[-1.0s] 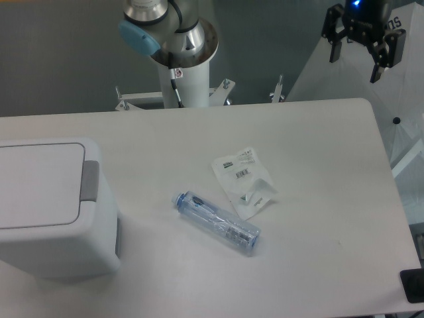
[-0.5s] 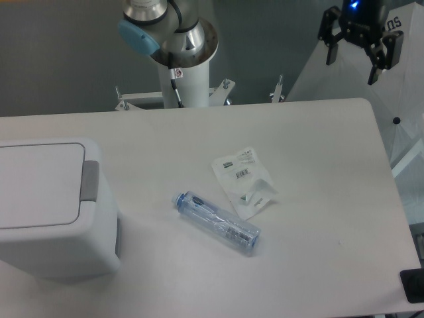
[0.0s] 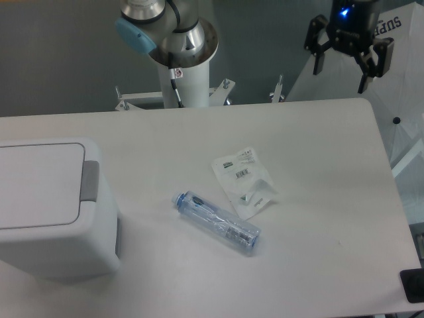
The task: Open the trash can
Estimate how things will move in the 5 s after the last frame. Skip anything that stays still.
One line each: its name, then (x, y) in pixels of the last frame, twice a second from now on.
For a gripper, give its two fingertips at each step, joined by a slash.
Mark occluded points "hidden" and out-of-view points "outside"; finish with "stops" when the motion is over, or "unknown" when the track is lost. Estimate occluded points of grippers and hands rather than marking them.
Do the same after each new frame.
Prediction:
gripper: (361, 91)/(319, 74) (341, 112)/(291, 103) (284, 133)/(234, 127) (243, 159)/(192, 151) (215, 182)/(163, 175) (185, 190)/(134, 182) (167, 192)/(115, 184) (160, 193)/(107, 188) (154, 196)/(102, 190) stops

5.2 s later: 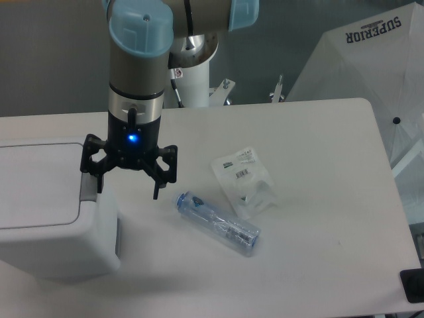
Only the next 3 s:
gripper: (154, 196)/(102, 191) (154, 197)/(103, 191) (146, 194)/(94, 188) (147, 195)/(95, 189) (148, 197)/(96, 190) stops

